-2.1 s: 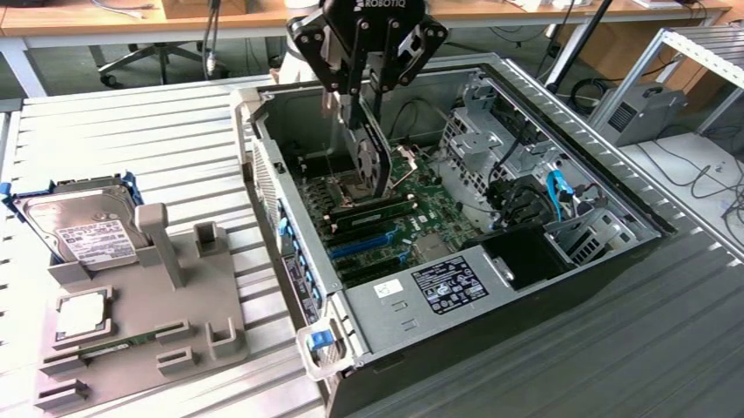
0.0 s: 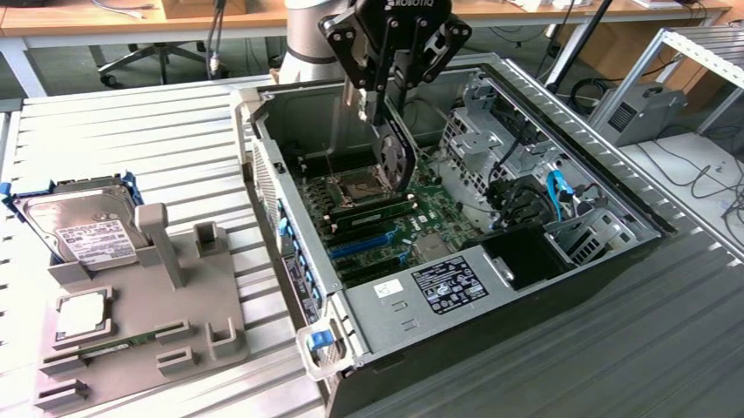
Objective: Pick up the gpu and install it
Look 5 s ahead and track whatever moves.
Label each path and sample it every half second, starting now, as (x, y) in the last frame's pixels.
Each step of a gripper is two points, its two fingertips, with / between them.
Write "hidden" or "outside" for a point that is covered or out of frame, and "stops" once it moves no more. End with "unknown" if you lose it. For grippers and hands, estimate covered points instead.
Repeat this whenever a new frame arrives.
graphics card with fan: (385, 132) (390, 131) (395, 129) (401, 128) (407, 127) (413, 125) (418, 124) (423, 122) (428, 121) (433, 119) (438, 118)
gripper: (392, 117)/(377, 119) (398, 116)/(383, 118) (403, 115)/(388, 117) (409, 114)/(395, 116) (414, 113)/(400, 115) (421, 112)/(407, 114) (426, 111)/(412, 113) (431, 110)/(418, 112) (438, 109)/(425, 111) (443, 108)/(430, 110) (449, 107)/(436, 109)

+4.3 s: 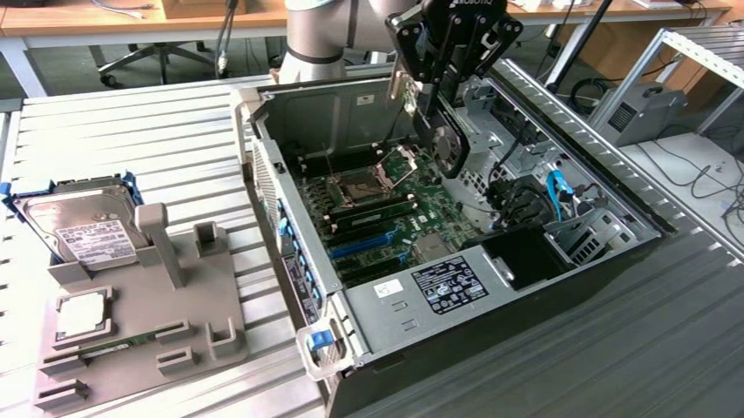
graphics card with fan: (431, 120) (436, 118) (442, 117) (447, 116) (452, 114) (457, 113) (462, 111) (467, 110) (472, 109) (476, 108) (480, 107)
gripper: (441, 109)/(428, 110) (447, 108)/(434, 109) (452, 107)/(439, 108) (457, 106)/(444, 108) (461, 105)/(449, 107) (466, 104)/(453, 106) (471, 103)/(458, 105) (476, 102)/(464, 104) (480, 102)/(468, 103) (485, 101)/(473, 102) (490, 100)/(478, 101)

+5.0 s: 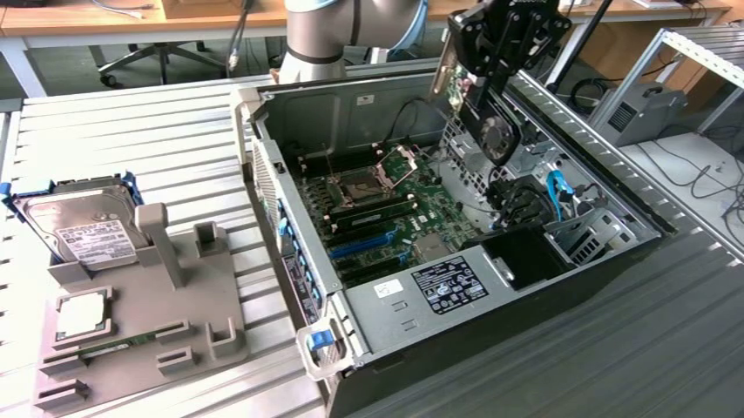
graphics card with fan: (480, 107) (485, 105) (490, 104) (493, 103) (497, 102) (501, 101) (505, 100) (509, 99) (512, 98) (516, 96) (519, 96)
gripper: (490, 100)/(478, 101) (494, 99)/(482, 101) (498, 99)/(486, 100) (502, 98)/(491, 99) (506, 97)/(495, 98) (511, 96)/(499, 98) (514, 95)/(503, 97) (519, 95)/(507, 96) (523, 94)/(512, 95) (527, 93)/(516, 95) (530, 93)/(519, 94)

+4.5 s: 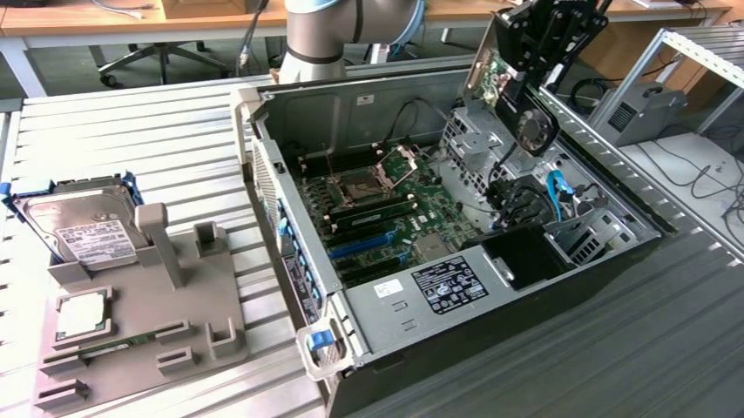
gripper: (527, 93)/(516, 95) (530, 93)/(519, 94) (534, 92)/(523, 93) (537, 91)/(527, 92) (541, 90)/(531, 91) (543, 89)/(533, 90) (543, 87)/(532, 88) (542, 87)/(532, 89) (538, 88)/(527, 90) stops

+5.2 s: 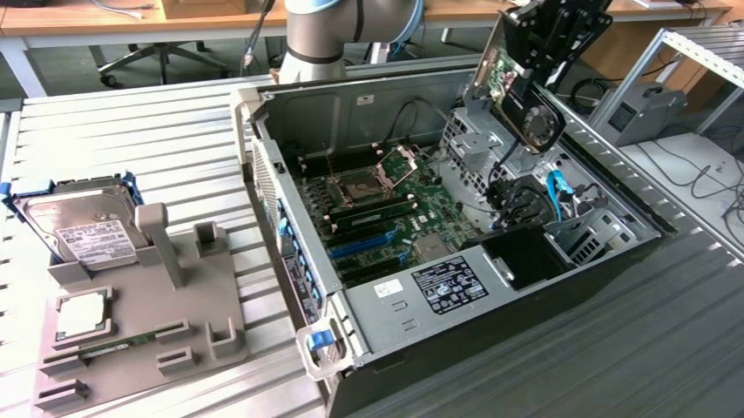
graphics card with fan: (521, 94) (520, 95) (518, 95) (518, 95) (517, 96) (515, 96) (514, 98) (512, 99) (509, 100) (505, 103) (503, 104)
gripper: (533, 90)/(523, 91) (532, 91)/(521, 92) (531, 91)/(521, 93) (530, 92)/(520, 93) (529, 93)/(518, 94) (528, 93)/(517, 95) (527, 94)/(516, 95) (525, 95)/(515, 97) (521, 97)/(511, 99) (517, 100)/(507, 101) (515, 102)/(504, 103)

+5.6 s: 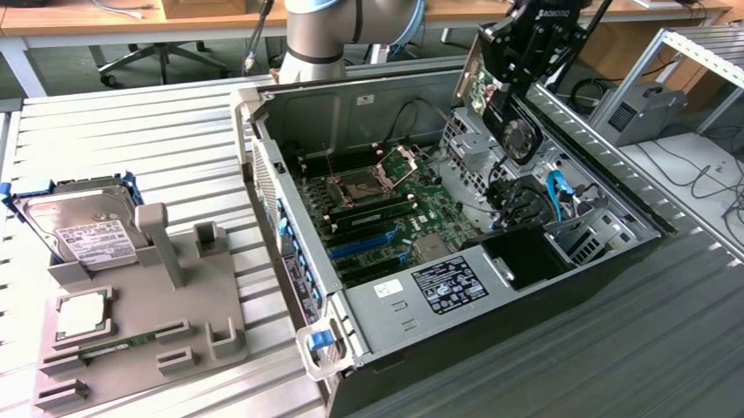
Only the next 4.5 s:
graphics card with fan: (501, 107) (498, 109) (496, 111) (494, 113) (493, 115) (491, 117) (490, 118) (488, 120) stops
gripper: (513, 104)/(502, 105) (510, 105)/(500, 107) (509, 107)/(498, 108) (507, 109)/(496, 110) (505, 110)/(494, 112) (503, 111)/(492, 113) (501, 113)/(491, 115) (500, 115)/(489, 116) stops

